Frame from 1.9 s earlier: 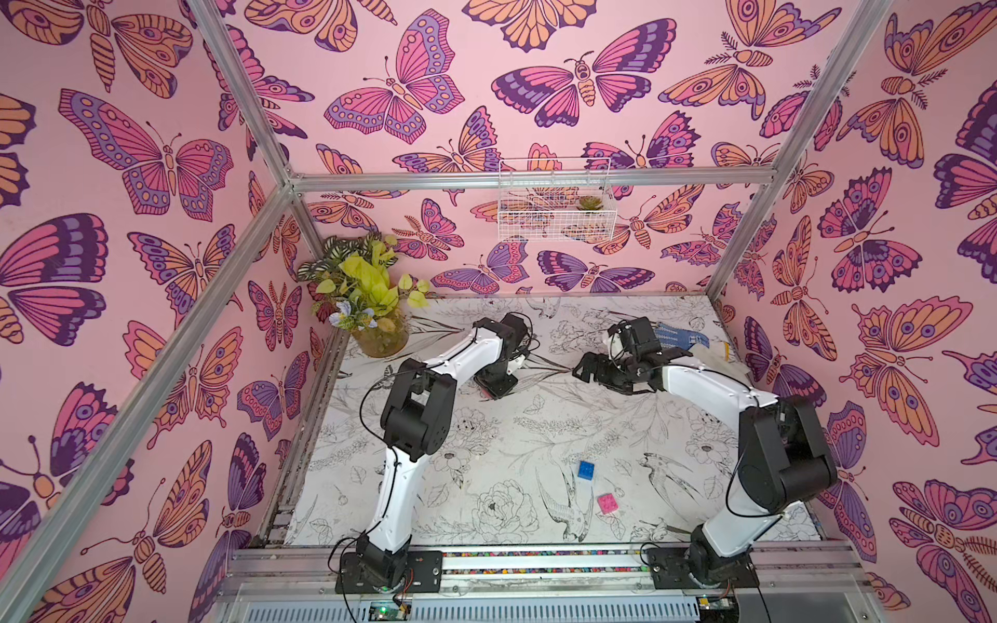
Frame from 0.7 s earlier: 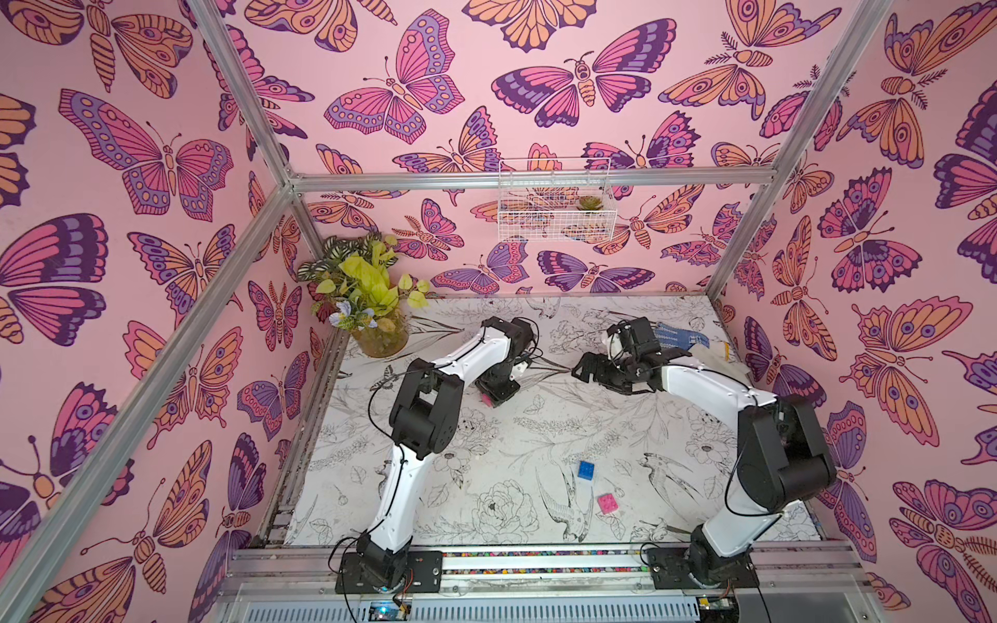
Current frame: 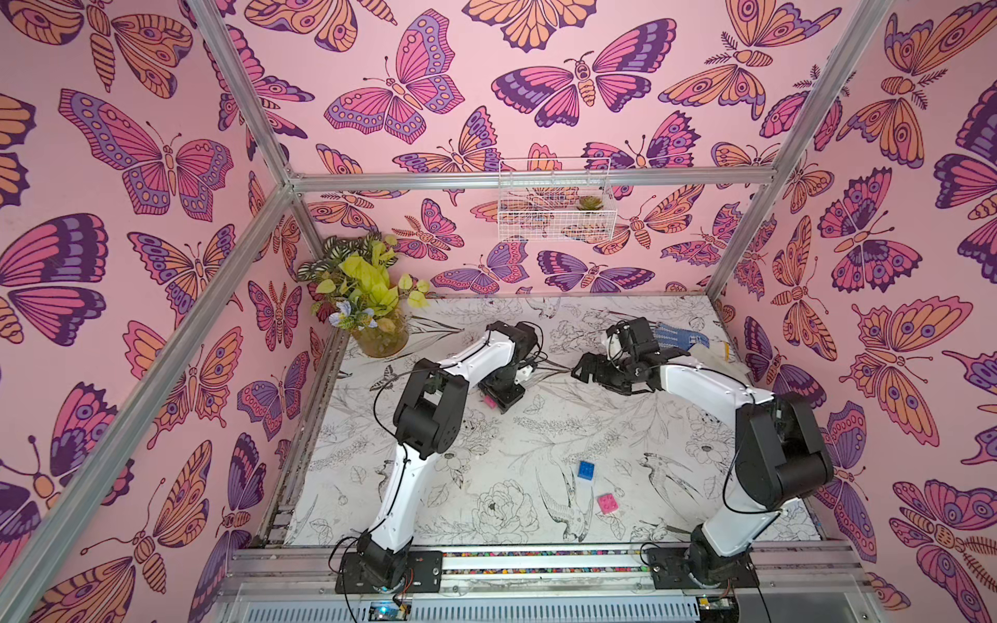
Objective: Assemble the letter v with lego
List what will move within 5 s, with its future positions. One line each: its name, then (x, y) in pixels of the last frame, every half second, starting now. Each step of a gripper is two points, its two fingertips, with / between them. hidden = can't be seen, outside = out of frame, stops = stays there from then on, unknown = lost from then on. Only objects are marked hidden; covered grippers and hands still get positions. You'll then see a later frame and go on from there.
robot's left gripper: (492, 399)/(506, 413) (502, 396)/(510, 405) (505, 408)/(511, 418) (517, 398)/(524, 413) (511, 397)/(520, 413) stops

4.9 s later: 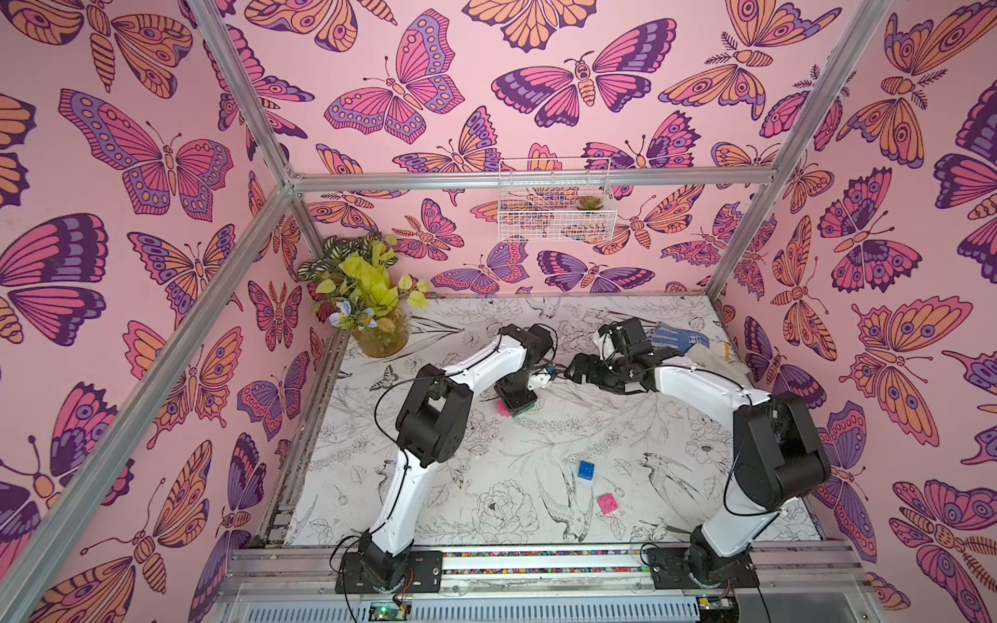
robot's left gripper: (509, 404)/(516, 414) (510, 404)/(517, 415) (514, 403)/(522, 416) (515, 402)/(519, 414) (510, 390)/(513, 410) (514, 362)/(526, 396) (483, 417)/(516, 444) (472, 422)/(515, 435) stops
robot's right gripper: (564, 374)/(594, 382) (564, 374)/(594, 382) (565, 375)/(595, 384) (567, 378)/(598, 387) (568, 375)/(600, 383) (560, 372)/(592, 376) (543, 404)/(572, 400) (603, 488)/(639, 488) (619, 498)/(657, 498) (606, 511)/(642, 510) (599, 509)/(626, 510)

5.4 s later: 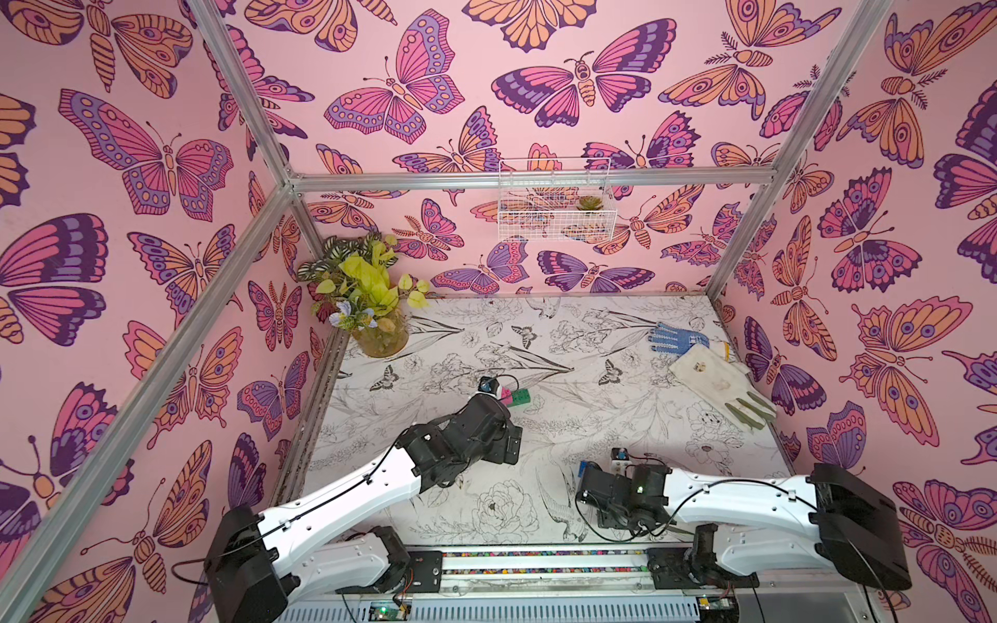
robot's right gripper: (603, 513)/(628, 515) (607, 513)/(622, 514) (608, 489)/(623, 489) (595, 482)/(610, 481) (577, 479)/(591, 477) (571, 469)/(585, 466) stops

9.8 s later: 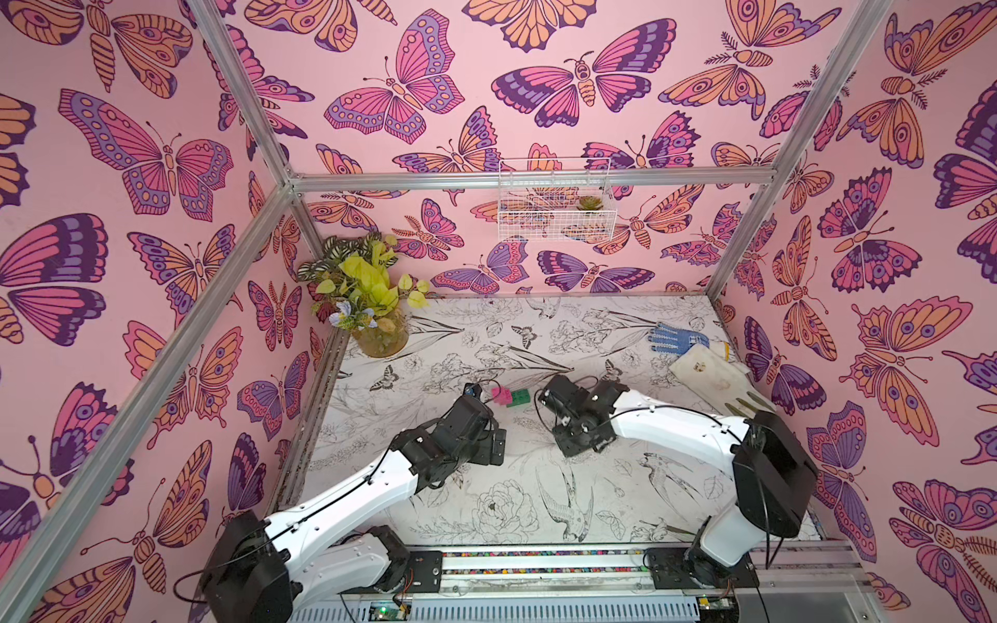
pink lego brick: (502, 396) hidden hidden (503, 386) (503, 379) (500, 375) (500, 375) (500, 375) (500, 375) (502, 377) (508, 379)
robot's left gripper: (460, 433)/(501, 439) (474, 414)/(513, 418) (471, 406)/(508, 408) (467, 395)/(503, 396) (463, 393)/(498, 393) (436, 400)/(474, 394) stops
robot's right gripper: (567, 446)/(580, 440) (549, 402)/(560, 396) (543, 400)/(555, 394) (540, 403)/(551, 397) (529, 397)/(540, 390) (524, 400)/(533, 393) stops

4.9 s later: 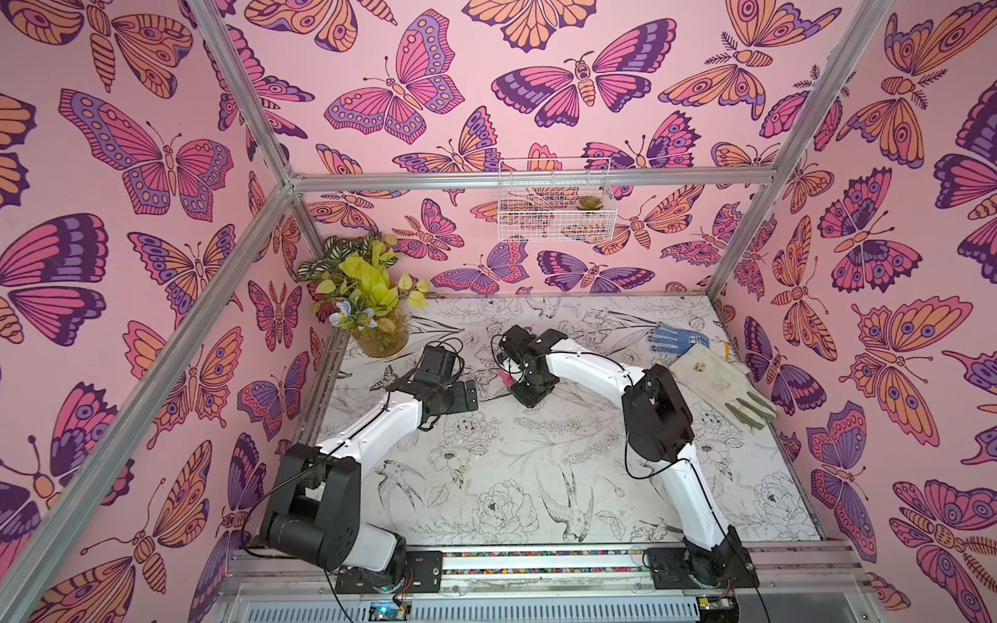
pink lego brick: (508, 378) (513, 380) (513, 380) (513, 380) (513, 380) (513, 380) hidden hidden (506, 396) (504, 414) (500, 420)
green lego brick: hidden hidden hidden hidden hidden hidden hidden hidden (517, 416) (515, 434) (510, 440)
blue lego brick: hidden hidden hidden hidden hidden hidden (527, 402) (527, 402) (527, 415) (526, 435) (522, 441)
pink lego brick: hidden hidden hidden hidden hidden (536, 400) (535, 400) (534, 399) (536, 411) (537, 427) (533, 433)
robot's right gripper: (525, 405)/(534, 397) (527, 407)/(537, 400) (526, 408)/(536, 400) (525, 408)/(535, 401) (523, 411)/(536, 402) (518, 406)/(534, 394) (515, 398)/(527, 390) (517, 396)/(527, 390) (512, 413)/(521, 407) (510, 435)/(516, 431) (507, 446)/(514, 443)

